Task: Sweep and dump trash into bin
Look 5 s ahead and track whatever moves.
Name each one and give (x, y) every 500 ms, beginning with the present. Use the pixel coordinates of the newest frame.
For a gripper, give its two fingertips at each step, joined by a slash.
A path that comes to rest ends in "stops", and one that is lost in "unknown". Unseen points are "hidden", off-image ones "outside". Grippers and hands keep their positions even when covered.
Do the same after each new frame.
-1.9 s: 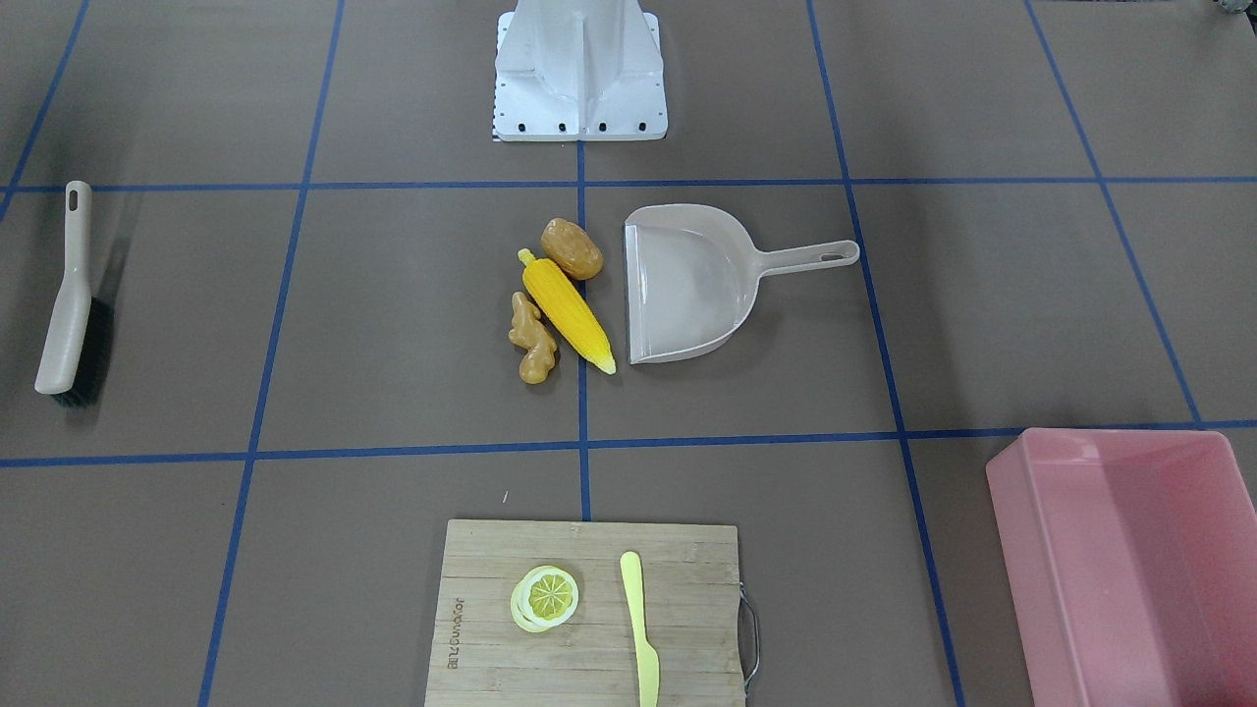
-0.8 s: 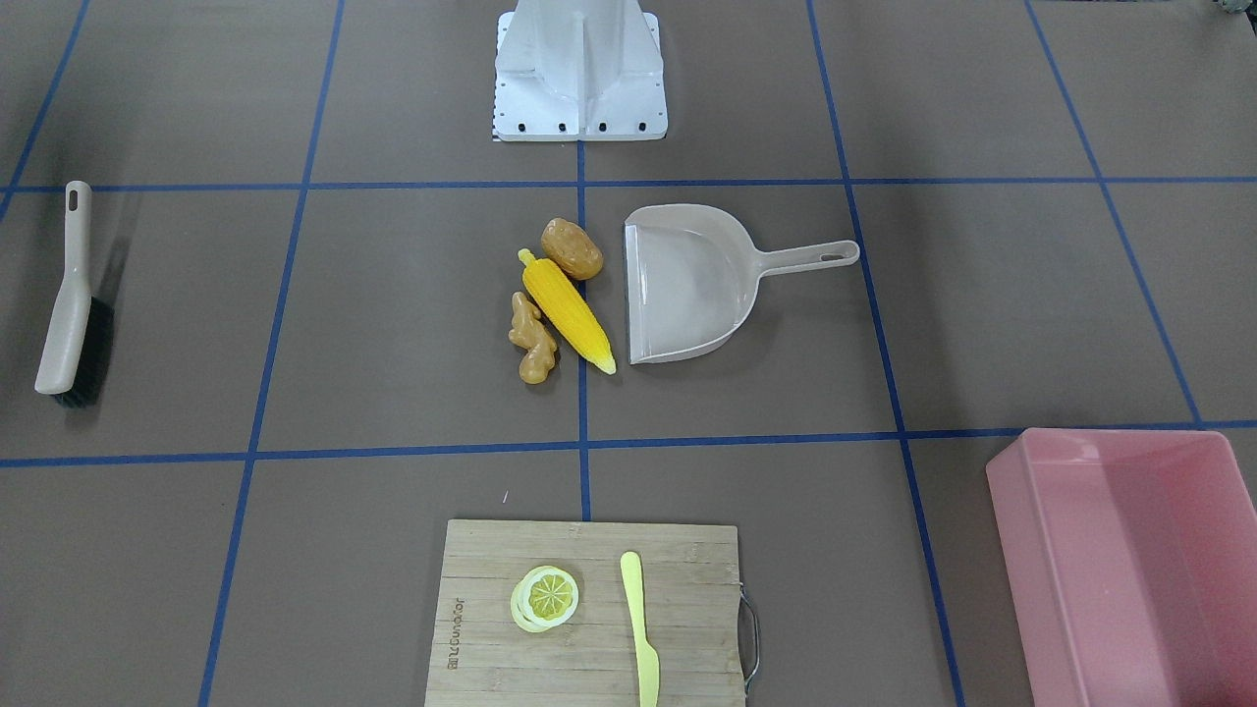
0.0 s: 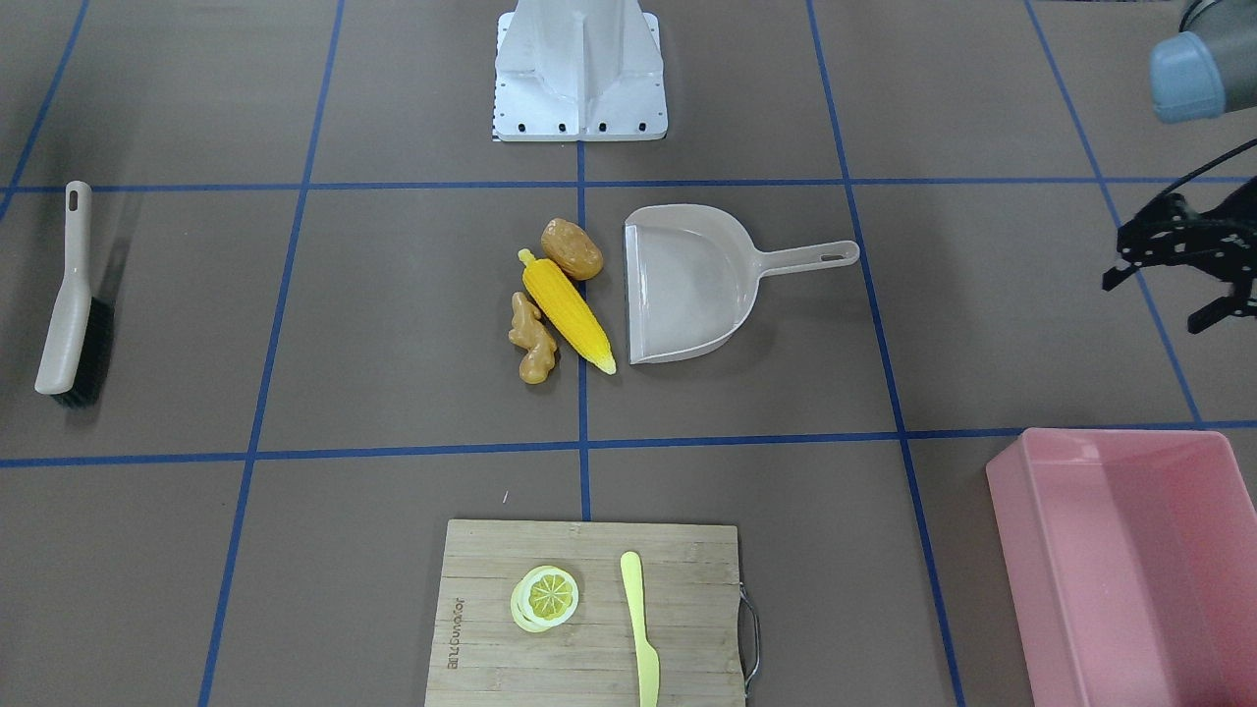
white hand brush with black bristles: (73, 314) (73, 314) (73, 314) (73, 314) (73, 314) (73, 314) (73, 314) (73, 314) (73, 314) (68, 314) (153, 302)
robot's left gripper: (1191, 324)/(1111, 286) (1017, 337)/(949, 279) (916, 316)/(865, 246) (883, 295)/(840, 226) (806, 274)/(776, 211) (801, 263)/(778, 203) (818, 283)/(800, 227) (807, 304)/(790, 247) (799, 304)/(784, 247) (790, 300)/(776, 244) (786, 301)/(773, 245)
robot's right gripper: outside outside outside outside outside (51, 246)/outside (62, 250)/outside (93, 249)/(30, 249) (123, 234)/(62, 234) (110, 226)/(79, 226) (157, 193)/(137, 195)

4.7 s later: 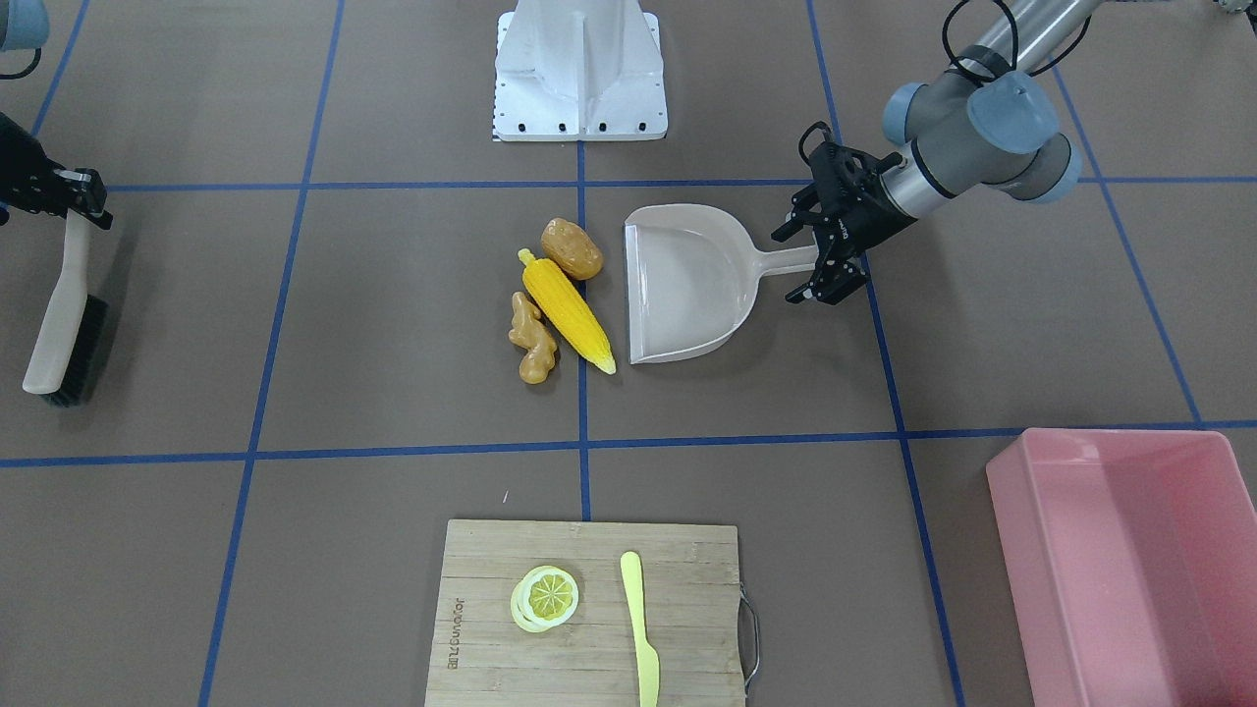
white hand brush with black bristles: (67, 314) (193, 297) (319, 279) (446, 261) (484, 267) (520, 273) (558, 274) (587, 265) (561, 274) (535, 284) (550, 264)
yellow corn cob: (568, 310) (568, 310) (568, 310) (568, 310) (580, 304) (593, 298) (607, 290) (620, 283) (617, 284) (614, 285) (627, 274)
brown potato: (572, 247) (572, 247) (572, 247) (572, 247) (577, 243) (583, 238) (591, 230) (605, 216) (603, 216) (601, 216) (606, 206)
ginger root: (532, 340) (532, 340) (532, 340) (532, 340) (550, 336) (568, 333) (584, 330) (592, 330) (594, 330) (596, 330) (614, 320)
robot's right gripper: (109, 223)/(89, 223) (201, 172)/(180, 175) (360, 143)/(339, 147) (439, 168)/(419, 171) (467, 198)/(447, 201) (507, 206)/(487, 209) (547, 185)/(527, 189) (576, 176)/(557, 180) (514, 175)/(494, 179) (492, 204)/(473, 208) (530, 178)/(512, 183)

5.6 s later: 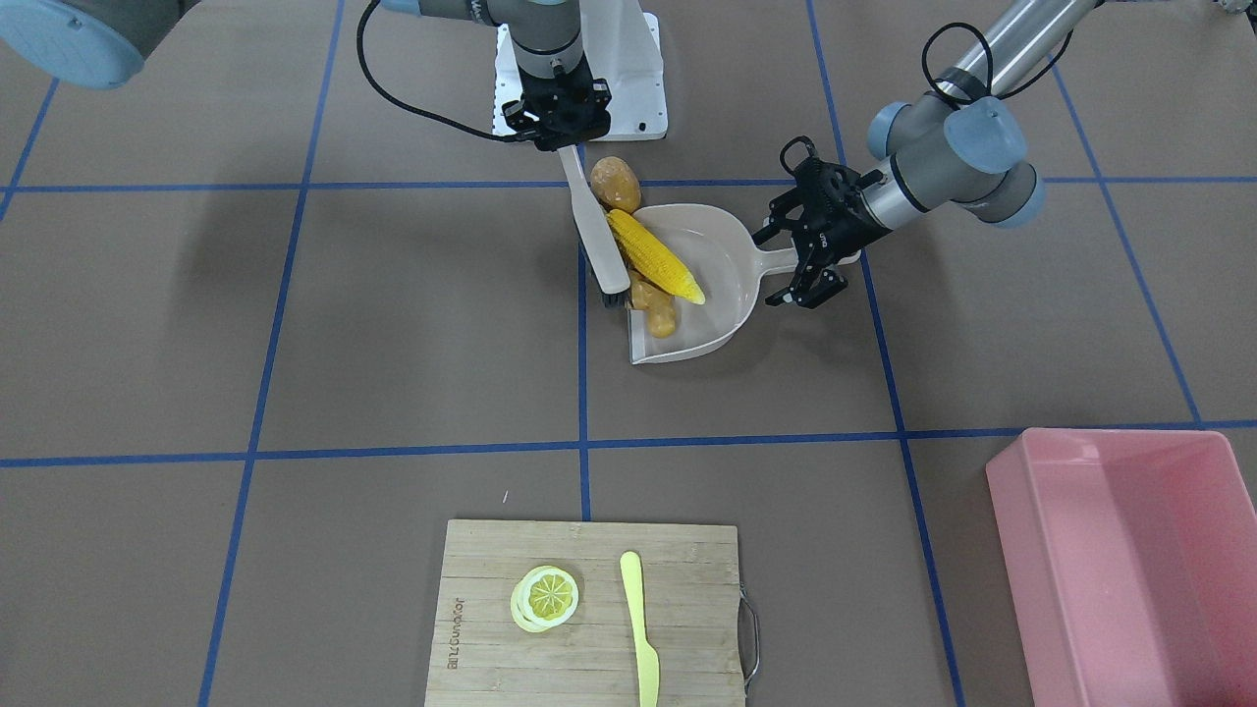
white hand brush with black bristles: (593, 224) (575, 242) (552, 215) (529, 184) (540, 156) (564, 129) (567, 118) (569, 120) (573, 136) (566, 156) (531, 166)
white dustpan: (701, 281) (701, 281) (701, 281) (701, 281) (701, 281) (701, 281) (700, 282) (700, 284) (707, 279) (724, 260) (742, 257)
yellow corn cob: (652, 255) (663, 246) (664, 245) (664, 245) (664, 245) (664, 245) (662, 248) (662, 269) (672, 298) (692, 289) (712, 286)
ginger root: (646, 300) (643, 300) (642, 300) (642, 300) (642, 300) (642, 300) (639, 303) (629, 326) (616, 360) stops
robot's left gripper: (767, 303)/(752, 247) (767, 303)/(752, 247) (767, 303)/(752, 247) (767, 303)/(752, 247) (768, 303)/(752, 247) (768, 303)/(753, 247) (765, 299)/(751, 248) (757, 286)/(752, 266) (767, 282)/(762, 263) (783, 266)/(780, 248) (805, 259)/(801, 241)
robot's right gripper: (572, 143)/(553, 148) (554, 154)/(536, 159) (499, 164)/(479, 169) (501, 95)/(480, 98) (510, 50)/(491, 55) (495, 49)/(480, 62) (480, 74)/(472, 90) (476, 104)/(474, 122) (481, 122)/(481, 140) (471, 146)/(471, 165) (443, 166)/(442, 185)

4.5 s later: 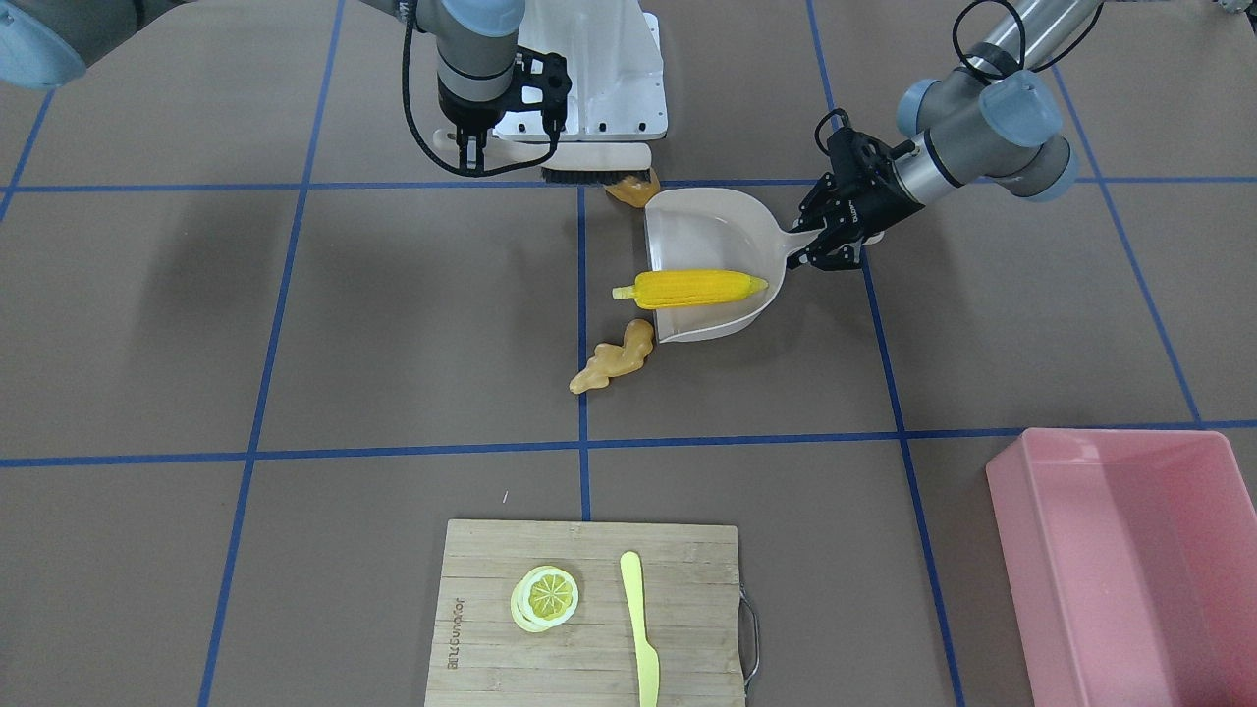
white hand brush with black bristles: (566, 157) (530, 166) (494, 176) (476, 177) (508, 156) (540, 134) (562, 144) (573, 184) (577, 222) (541, 240) (499, 230)
white dustpan: (725, 259) (743, 256) (761, 254) (774, 251) (774, 251) (774, 251) (774, 251) (774, 251) (775, 251) (778, 254) (780, 262)
yellow corn cob: (693, 289) (713, 286) (732, 283) (746, 281) stops
brown potato: (631, 183) (623, 191) (616, 198) (611, 204) (611, 204) (611, 204) (611, 216) (611, 240) (611, 253) stops
robot's left gripper: (784, 266)/(781, 247) (806, 259)/(803, 240) (829, 252)/(825, 234) (840, 264)/(833, 231) (849, 272)/(836, 219) (850, 274)/(836, 220) (851, 278)/(837, 225) (850, 281)/(835, 228) (848, 282)/(833, 229) (851, 299)/(833, 246) (850, 306)/(833, 257)
robot's right gripper: (471, 147)/(470, 165) (441, 168)/(440, 186) (407, 188)/(404, 208) (356, 139)/(350, 159) (396, 95)/(391, 115) (442, 91)/(440, 111) (479, 132)/(477, 151) (485, 171)/(482, 190) (483, 196)/(479, 216) (457, 214)/(451, 234) (391, 152)/(376, 167)

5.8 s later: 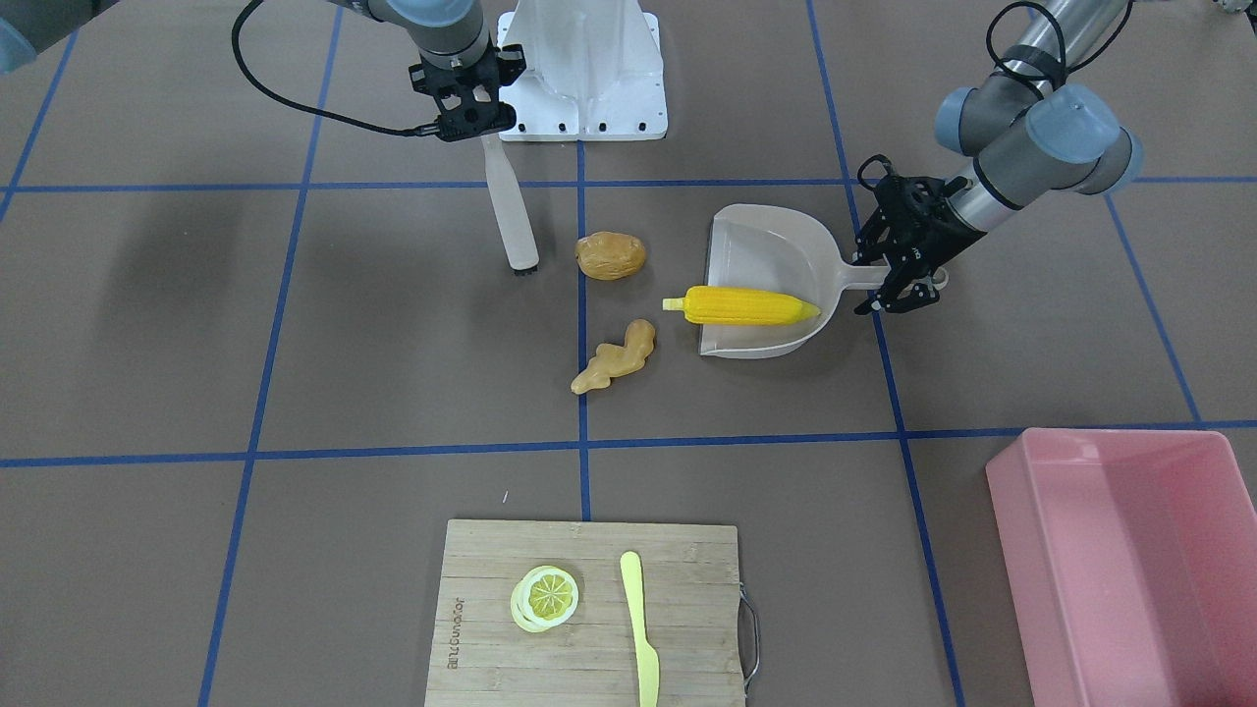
white hand brush with black bristles: (507, 196) (537, 187) (567, 177) (585, 169) (592, 160) (605, 171) (618, 185) (630, 197) (638, 198) (632, 201) (627, 203)
white dustpan: (782, 281) (782, 295) (782, 309) (782, 318) (780, 320) (777, 321) (773, 321) (769, 322) (762, 320) (766, 315) (769, 310)
yellow corn cob: (744, 306) (746, 327) (748, 348) (748, 357) (747, 361) (743, 362) (738, 363) (734, 363) (731, 363) (743, 360) (754, 356)
brown potato: (611, 255) (619, 251) (627, 247) (634, 244) (636, 242) (644, 242) (653, 243) (661, 243) stops
robot's left gripper: (857, 313)/(844, 279) (866, 322)/(851, 290) (862, 338)/(847, 307) (863, 345)/(847, 315) (861, 349)/(842, 313) (860, 350)/(838, 310) (854, 347)/(835, 313) (846, 340)/(828, 308) (839, 335)/(821, 305) (848, 309)/(834, 286) (849, 297)/(838, 277)
robot's right gripper: (490, 92)/(471, 97) (555, 103)/(537, 105) (571, 77)/(552, 79) (583, 70)/(564, 73) (596, 58)/(578, 59) (606, 63)/(588, 64) (623, 92)/(605, 92) (651, 101)/(633, 100) (666, 101)/(647, 100) (674, 99)/(656, 98) (673, 92)/(654, 91)

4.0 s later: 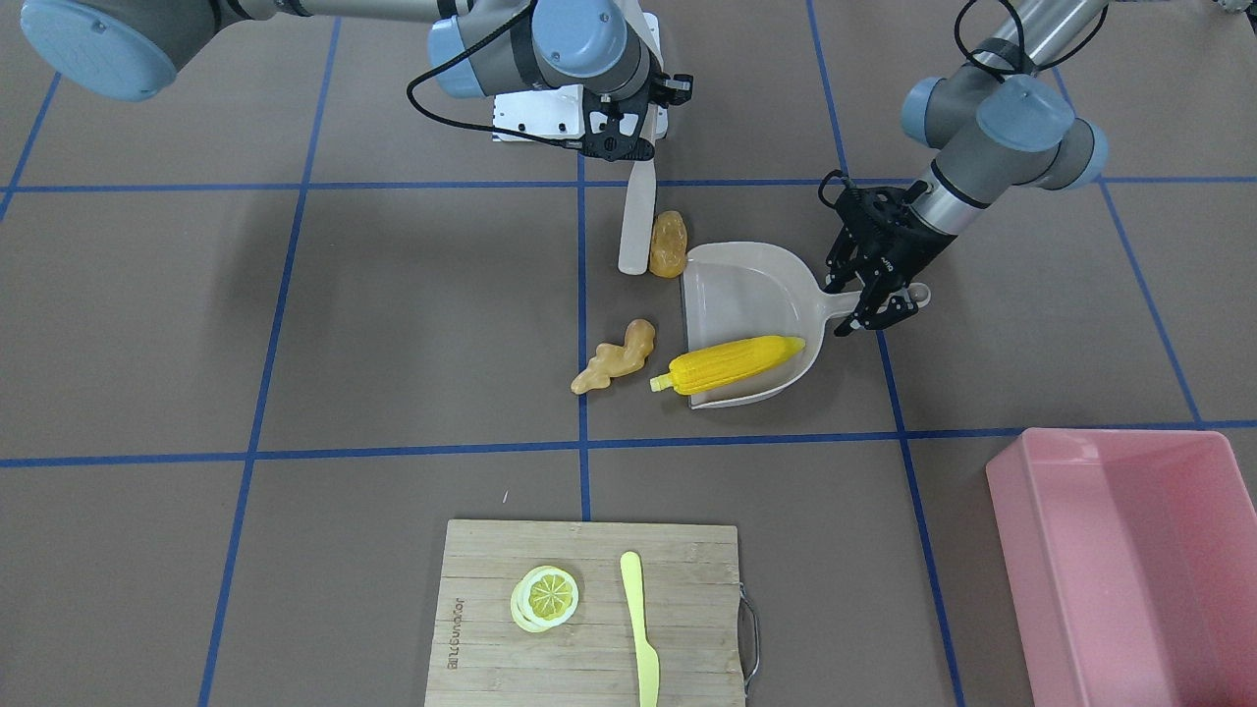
white hand brush with black bristles: (638, 198) (633, 201) (627, 203) (620, 202) (609, 195) (602, 186) (598, 176) (603, 179) (612, 188) (626, 196) (657, 202)
white dustpan: (762, 320) (766, 315) (769, 310) (773, 304) (776, 294) (776, 284) (773, 274) stops
yellow corn cob: (731, 363) (742, 360) (754, 356) (762, 351) (764, 341) (760, 331) (754, 321) stops
robot's left gripper: (839, 335)/(822, 305) (847, 311)/(833, 287) (850, 298)/(838, 278) (847, 291)/(838, 274) (852, 283)/(843, 266) (847, 274)/(841, 257) stops
robot's right gripper: (665, 102)/(646, 101) (674, 99)/(656, 98) (674, 91)/(655, 90) (648, 102)/(629, 101) (640, 90)/(621, 89) (632, 73)/(612, 72) (631, 64)/(612, 62) (619, 67)/(600, 64) (625, 74)/(606, 72) (657, 89)/(638, 86) (670, 101)/(651, 100)

